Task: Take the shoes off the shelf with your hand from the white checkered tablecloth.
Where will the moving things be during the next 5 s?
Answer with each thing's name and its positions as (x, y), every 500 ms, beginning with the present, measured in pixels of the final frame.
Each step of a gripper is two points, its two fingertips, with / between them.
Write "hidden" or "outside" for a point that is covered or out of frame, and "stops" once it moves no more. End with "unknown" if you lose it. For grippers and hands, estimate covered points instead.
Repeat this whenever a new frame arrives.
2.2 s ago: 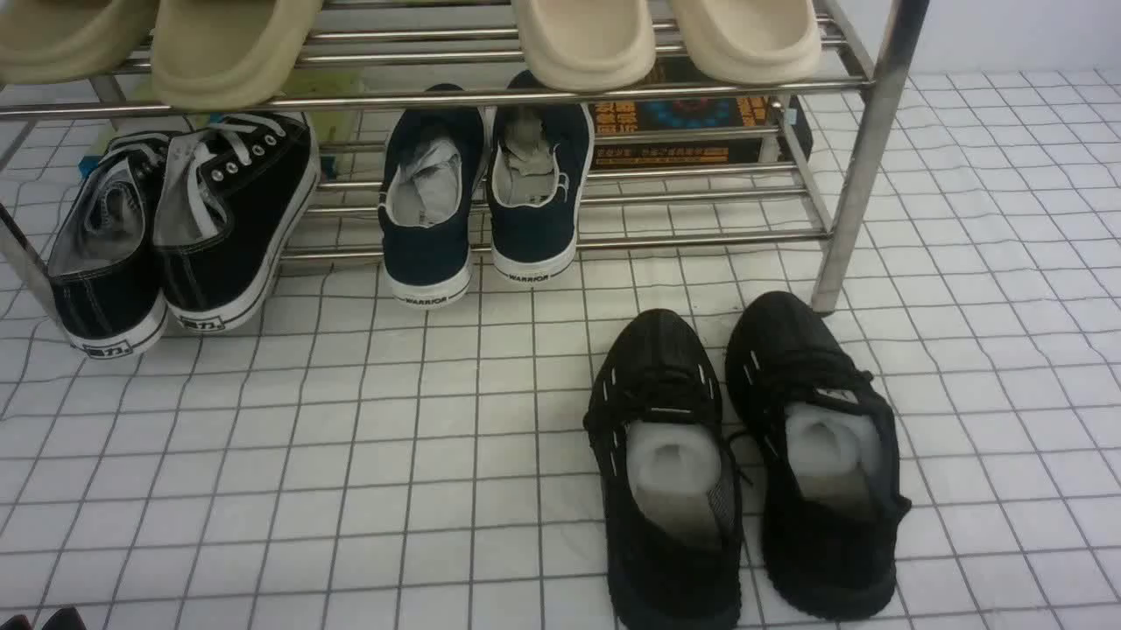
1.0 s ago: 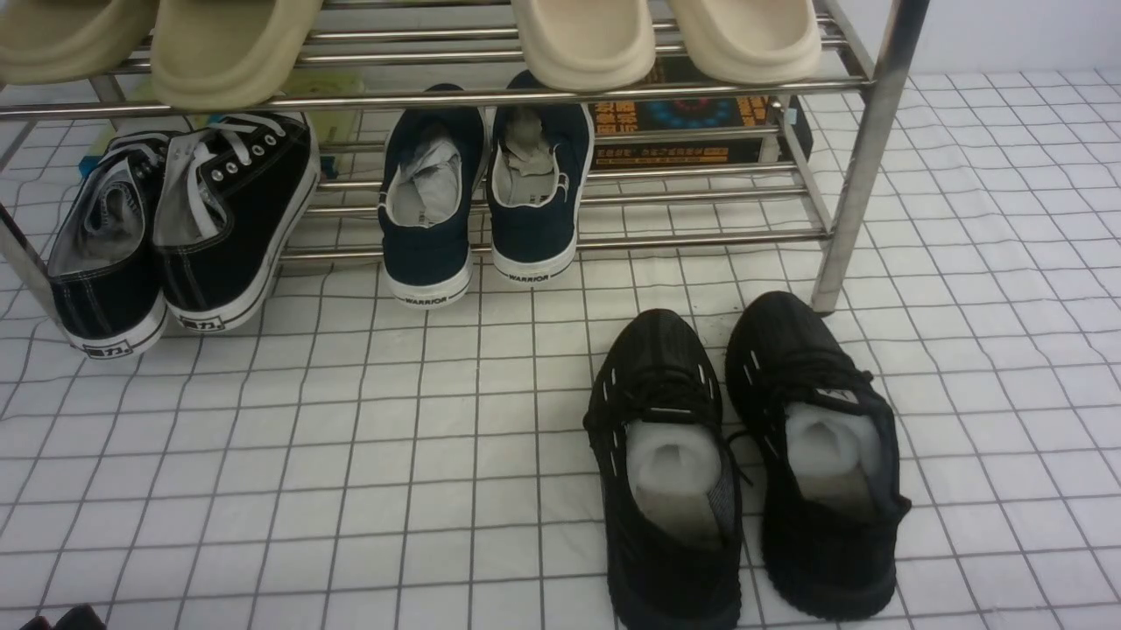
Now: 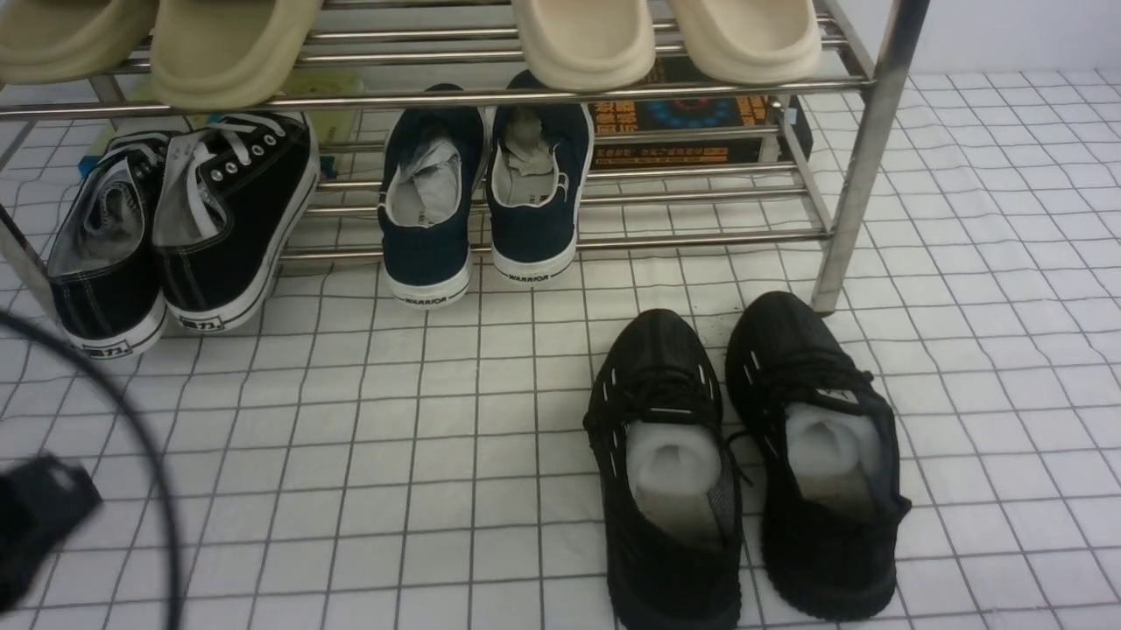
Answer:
black canvas sneaker with white laces: (112, 241) (112, 241) (112, 241) (113, 241) (119, 244) (121, 258) (113, 309) (120, 399) (137, 448) stops
robot's left gripper: (75, 491)/(75, 491) outside (1, 249)/(14, 237) (53, 257)/(95, 222) (96, 257)/(98, 256) (68, 253)/(70, 252) (54, 289)/(56, 288) (58, 504)/(59, 504) outside (67, 353)/(113, 321) (129, 223)/(183, 192)

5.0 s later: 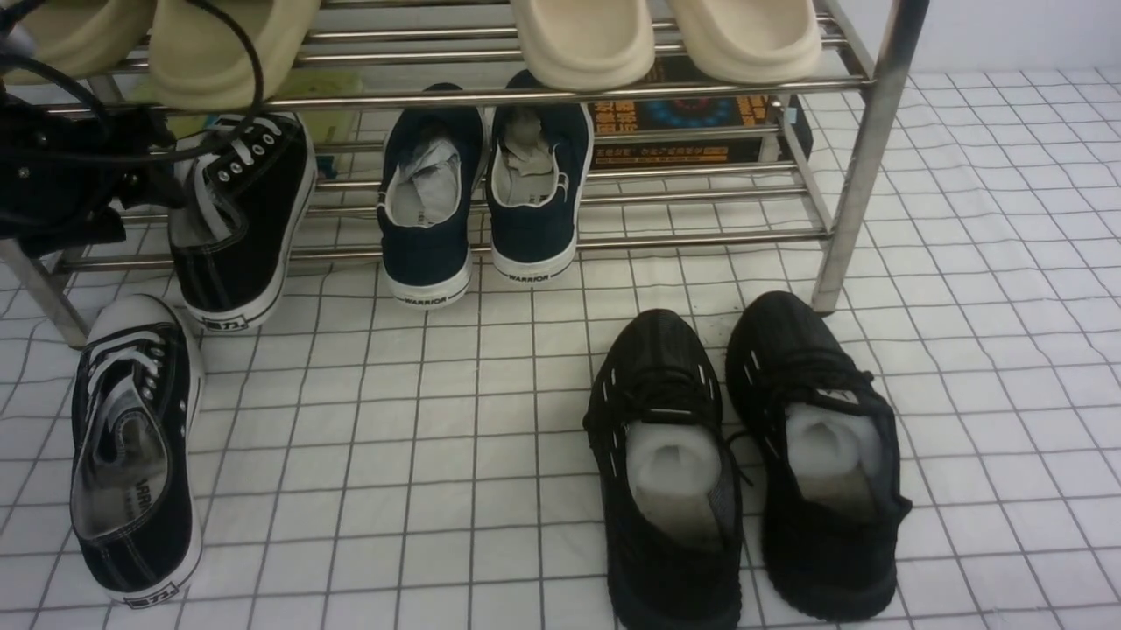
black canvas sneaker with white laces: (242, 220) (237, 228) (236, 295) (250, 385) (261, 408) (264, 438) (266, 462) stops
robot's left gripper: (129, 223)/(183, 192) (175, 258)/(205, 236) (172, 350)/(173, 349) (191, 488)/(193, 486) (239, 499)/(241, 498) (213, 538)/(216, 536) (193, 489)/(230, 470) (84, 473)/(85, 472) (59, 518)/(59, 518) (68, 620)/(69, 620) outside

